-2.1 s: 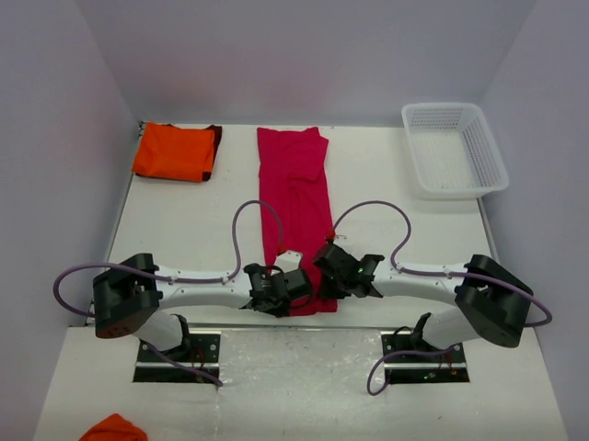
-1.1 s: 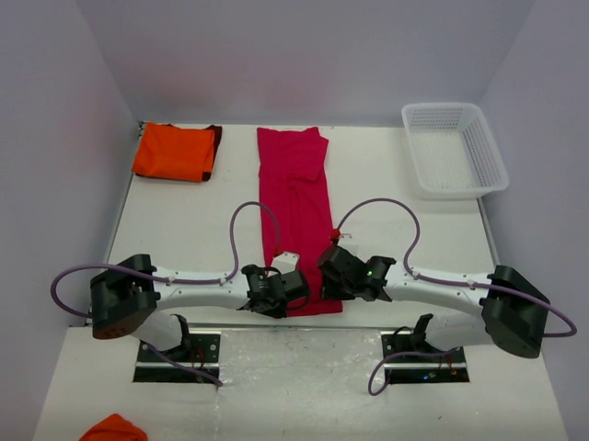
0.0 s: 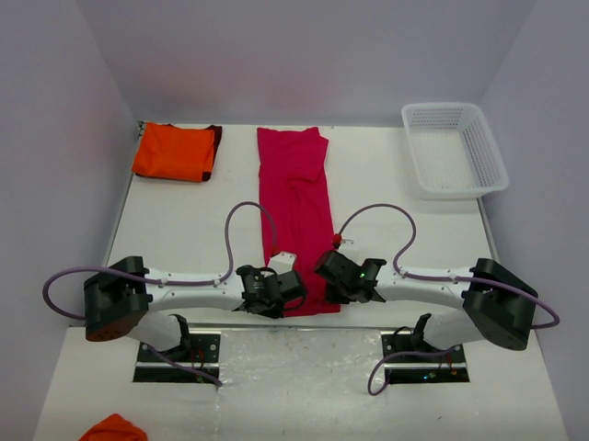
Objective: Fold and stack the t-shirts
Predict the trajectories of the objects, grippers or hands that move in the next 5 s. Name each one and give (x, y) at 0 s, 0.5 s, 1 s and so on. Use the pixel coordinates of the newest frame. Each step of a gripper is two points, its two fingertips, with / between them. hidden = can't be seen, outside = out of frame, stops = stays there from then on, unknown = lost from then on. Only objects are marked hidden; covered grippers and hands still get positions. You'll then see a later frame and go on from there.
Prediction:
robot's left gripper: (273, 309)/(276, 310) (272, 310)/(276, 311) (273, 311)/(273, 311) (266, 313)/(266, 313) (256, 314)/(256, 314) (247, 314)/(250, 314) (260, 309)/(271, 311) (263, 310)/(274, 313) (265, 311)/(271, 313) stops

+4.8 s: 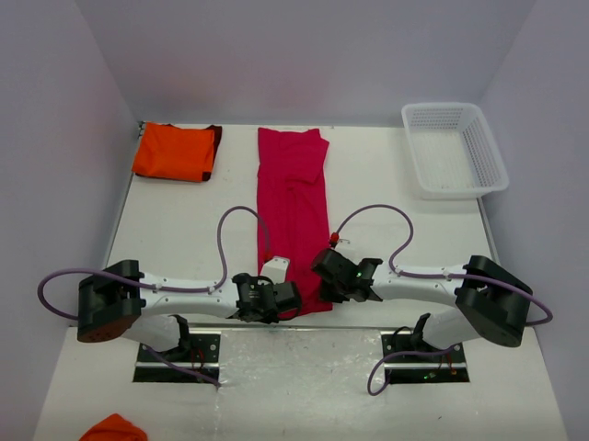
robot's left gripper: (268, 312)/(268, 312) (266, 311)/(266, 311) (253, 315)/(253, 315) (248, 315)/(251, 315) (242, 313)/(258, 315) (254, 311)/(270, 313) (256, 314)/(271, 316) (254, 313)/(272, 316) (252, 318)/(274, 320) (264, 320)/(275, 320) (268, 322)/(268, 322)
robot's right gripper: (321, 297)/(321, 297) (320, 297)/(320, 297) (319, 297)/(319, 297) (318, 301)/(319, 301) (319, 312)/(331, 311) (332, 315)/(347, 316) (329, 320)/(339, 322) (329, 321)/(330, 321) stops

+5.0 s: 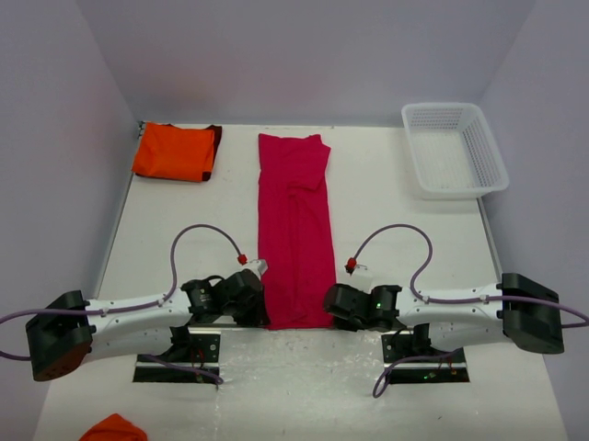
crimson t-shirt: (295, 233) (295, 233) (295, 227) (295, 210) (294, 197) (294, 194) stops
robot's left gripper: (267, 322)/(269, 322) (265, 321)/(265, 321) (265, 313)/(265, 313) (267, 254)/(267, 254) (264, 209)/(264, 209) (267, 201)/(267, 201) (261, 196)/(270, 197) (251, 130)/(274, 130) (304, 206)/(304, 206) (309, 189)/(309, 189) (304, 178)/(304, 178)
robot's right gripper: (334, 322)/(334, 322) (334, 322)/(334, 322) (332, 299)/(332, 299) (335, 257)/(335, 257) (323, 204)/(323, 204) (322, 193)/(322, 193) (319, 187)/(323, 187) (322, 156)/(345, 153) (312, 212)/(312, 212) (309, 222)/(309, 222) (317, 232)/(317, 232)

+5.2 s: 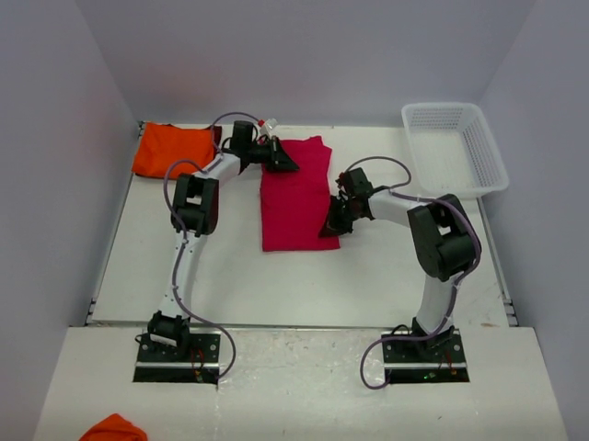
robot's left gripper: (299, 169)/(299, 169) (283, 147)/(283, 147) (271, 197)/(278, 196) (260, 238)/(267, 237) (259, 242)/(265, 241) (258, 244)/(265, 243) (251, 258)/(261, 256) (254, 259)/(261, 256) (254, 262)/(262, 257) (262, 257)/(270, 251) (266, 255)/(266, 255)
robot's right gripper: (321, 236)/(321, 236) (314, 244)/(314, 244) (328, 232)/(345, 233) (338, 250)/(352, 252) (339, 250)/(350, 252) (344, 250)/(345, 250) (341, 250)/(341, 250) (338, 249)/(338, 249) stops

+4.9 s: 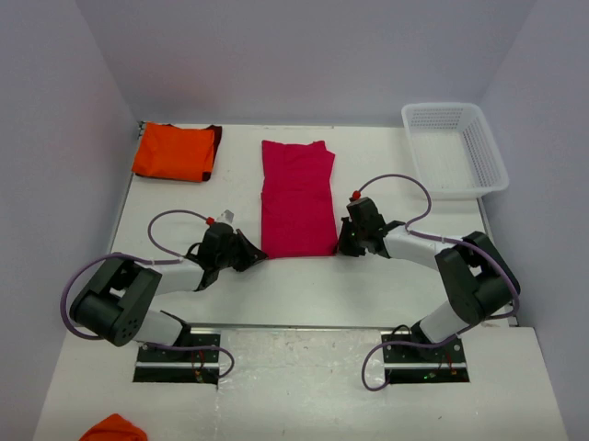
crimson t-shirt: (298, 200) (295, 205) (288, 225) (293, 239) (295, 240) (296, 226) (297, 210) (300, 192) stops
robot's left gripper: (266, 255)/(266, 255) (262, 246)/(262, 246) (254, 275)/(254, 275) (248, 286)/(248, 286) (246, 289)/(246, 289) (254, 228)/(254, 228) (272, 178)/(272, 178) (282, 163)/(282, 163) (275, 158)/(292, 160) (284, 130)/(284, 130) (293, 177)/(293, 177)
robot's right gripper: (334, 252)/(334, 252) (334, 259)/(334, 259) (334, 268)/(334, 268) (335, 296)/(335, 296) (337, 298)/(337, 298) (337, 236)/(337, 236) (339, 201)/(339, 201) (342, 178)/(342, 178) (344, 171)/(359, 172) (338, 154)/(338, 154) (296, 189)/(296, 189)

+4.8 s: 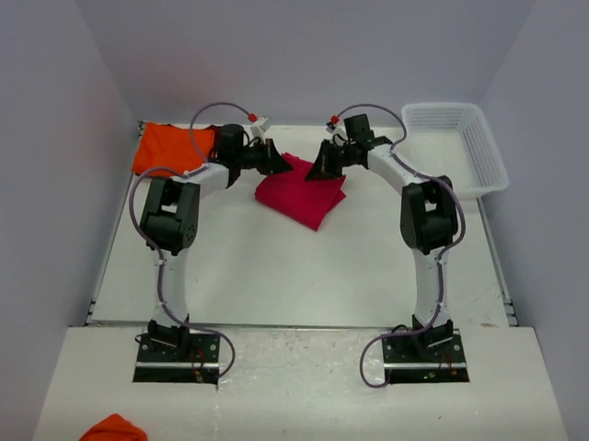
crimson t-shirt: (300, 190) (300, 190) (298, 192) (294, 199) (290, 207) (286, 217) (283, 223) (283, 223) (283, 223) (284, 223) (288, 226)
robot's left gripper: (293, 168)/(293, 168) (290, 176)/(290, 176) (286, 190)/(286, 190) (279, 198)/(279, 198) (276, 218)/(276, 218) (262, 218)/(262, 218) (277, 233)/(277, 233) (278, 249)/(278, 249) (277, 252)/(277, 252) (275, 262)/(275, 262) (266, 271)/(266, 271)
robot's right gripper: (306, 179)/(306, 179) (295, 202)/(295, 202) (298, 217)/(298, 217) (307, 219)/(307, 219) (311, 236)/(311, 236) (310, 234)/(310, 234) (295, 207)/(295, 207) (289, 219)/(289, 219) (293, 222)/(293, 222) (298, 229)/(298, 229) (312, 234)/(312, 234)

